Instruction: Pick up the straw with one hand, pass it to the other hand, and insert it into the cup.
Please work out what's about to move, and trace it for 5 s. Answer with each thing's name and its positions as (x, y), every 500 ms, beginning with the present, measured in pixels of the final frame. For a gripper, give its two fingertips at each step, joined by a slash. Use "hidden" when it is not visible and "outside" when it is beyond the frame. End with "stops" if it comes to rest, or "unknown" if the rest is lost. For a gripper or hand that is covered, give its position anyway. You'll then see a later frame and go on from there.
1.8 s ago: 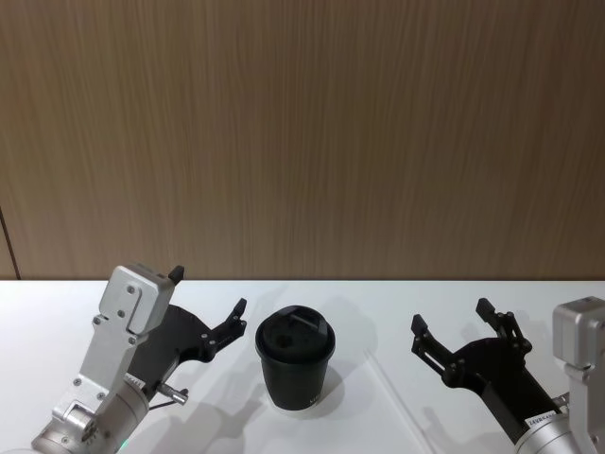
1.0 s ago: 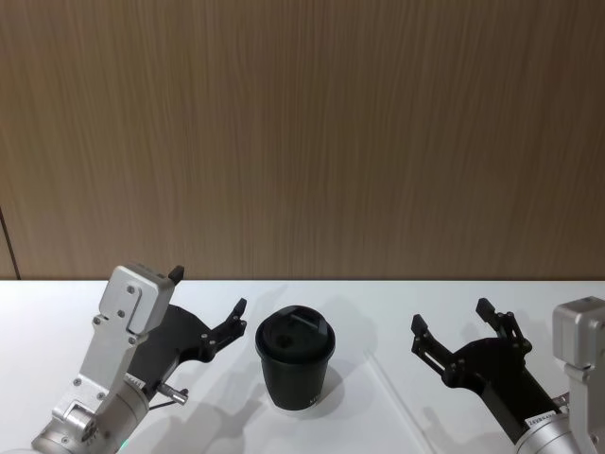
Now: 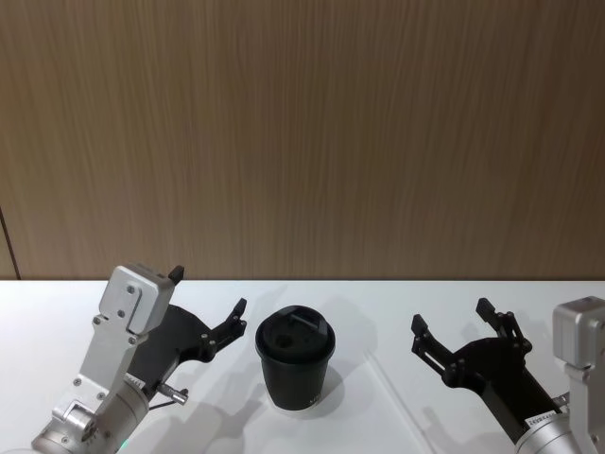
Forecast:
robot's right gripper: (419, 318)/(482, 301) (420, 312)/(483, 292) (421, 330)/(482, 309) (415, 370)/(474, 350) (404, 391)/(461, 367) (394, 401)/(449, 373) (395, 411)/(448, 381) (399, 423)/(451, 393) (399, 431)/(450, 401) (401, 434)/(452, 405) (407, 434)/(445, 412)

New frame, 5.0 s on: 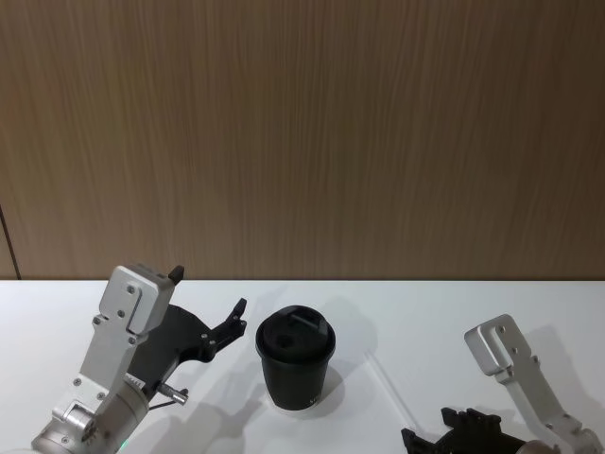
white straw: (401, 403) (393, 402) (392, 395) (403, 376) (414, 358) (439, 296) (457, 246) (455, 237) (453, 229) (431, 233) (409, 238)
robot's left gripper: (181, 268)/(241, 301) (181, 268)/(241, 301) (181, 268)/(241, 301) (181, 268)/(241, 301) (181, 268)/(241, 301) (181, 268)/(241, 301) (205, 249)/(264, 287) (235, 219)/(296, 262) (243, 205)/(303, 243) (241, 197)/(296, 220) (253, 202)/(299, 210)
robot's right gripper: (407, 434)/(445, 412) (416, 432)/(430, 424) (417, 435)/(419, 434) (423, 427)/(425, 426) (442, 389)/(444, 388) (466, 331)/(468, 330) (482, 287)/(484, 287) (489, 273)/(491, 273) (481, 278)/(483, 277) (464, 280)/(466, 280) (445, 288)/(447, 287)

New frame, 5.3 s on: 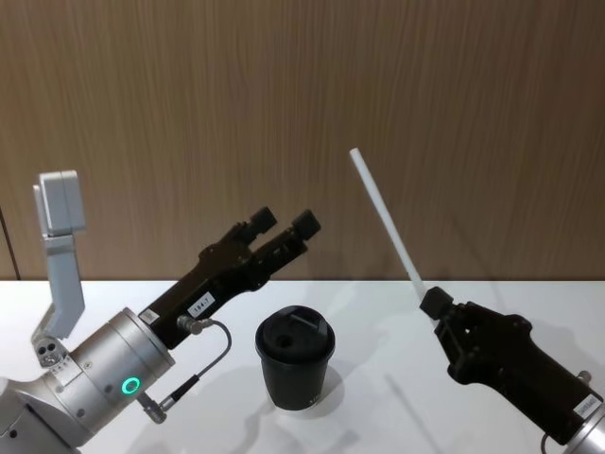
white straw: (396, 240) (374, 245) (368, 250) (367, 255) (366, 256) (365, 257) (365, 256) (365, 253) (362, 250) (346, 243) (319, 237)
robot's left gripper: (271, 211)/(312, 215) (292, 221)/(328, 223) (314, 223)/(346, 224) (330, 224)/(360, 222) (345, 224)/(374, 222) (357, 217)/(375, 215) (362, 212)/(366, 212) (363, 212)/(364, 212) (361, 208)/(363, 208) (339, 192)/(341, 193) (317, 180)/(319, 180)
robot's right gripper: (429, 294)/(431, 293) (408, 299)/(410, 298) (404, 302)/(406, 301) (402, 307)/(404, 306) (400, 310)/(402, 309) (400, 310)/(402, 309) (399, 310)/(401, 309) (398, 310)/(400, 309) (385, 310)/(406, 299) (375, 318)/(421, 293) (371, 324)/(424, 297)

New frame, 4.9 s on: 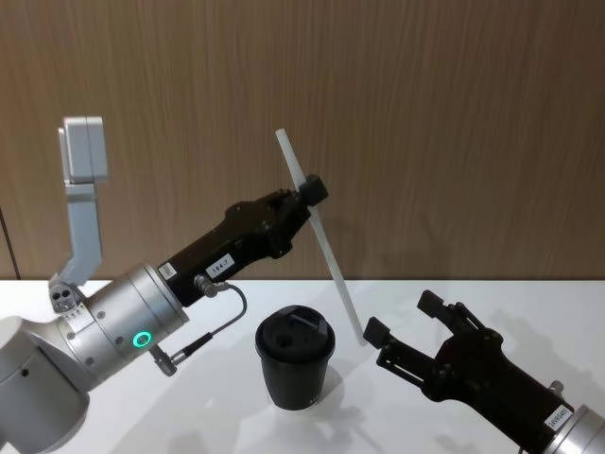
white straw: (321, 237) (307, 233) (292, 231) (275, 235) (257, 239) (263, 238) (269, 241) (273, 244) (275, 247) (275, 251) (274, 255)
robot's left gripper: (318, 181)/(320, 181) (318, 177)/(320, 178) (300, 180)/(302, 181) (278, 187)/(280, 188) (266, 192)/(268, 194) (268, 191)/(271, 192) (278, 196)/(280, 197) (281, 198)/(283, 199) (284, 202)/(286, 204) (283, 204)/(285, 206) (283, 209)/(285, 211)
robot's right gripper: (371, 323)/(424, 295) (370, 331)/(422, 304) (366, 337)/(417, 311) (361, 340)/(412, 313) (362, 339)/(413, 313) (363, 339)/(414, 313) (366, 341)/(417, 315) (369, 346)/(419, 321) (368, 349)/(418, 323) (363, 350)/(413, 324) (359, 352)/(408, 326)

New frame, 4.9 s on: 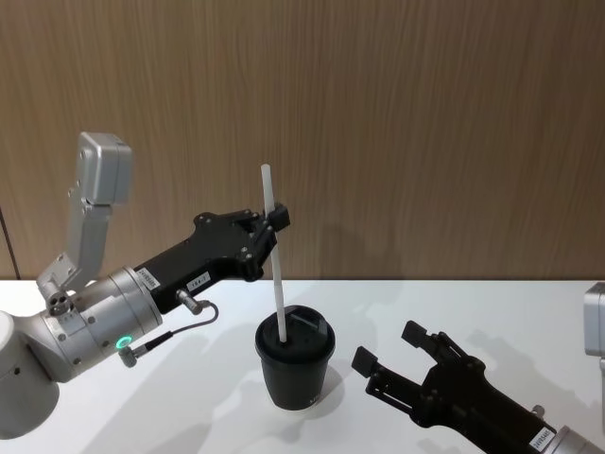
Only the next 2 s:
white straw: (274, 254) (275, 259) (275, 276) (276, 294) (276, 307)
robot's left gripper: (283, 208)/(285, 209) (283, 212)/(285, 214) (285, 218)/(287, 219) (287, 225)/(293, 230) (283, 219)/(308, 236)

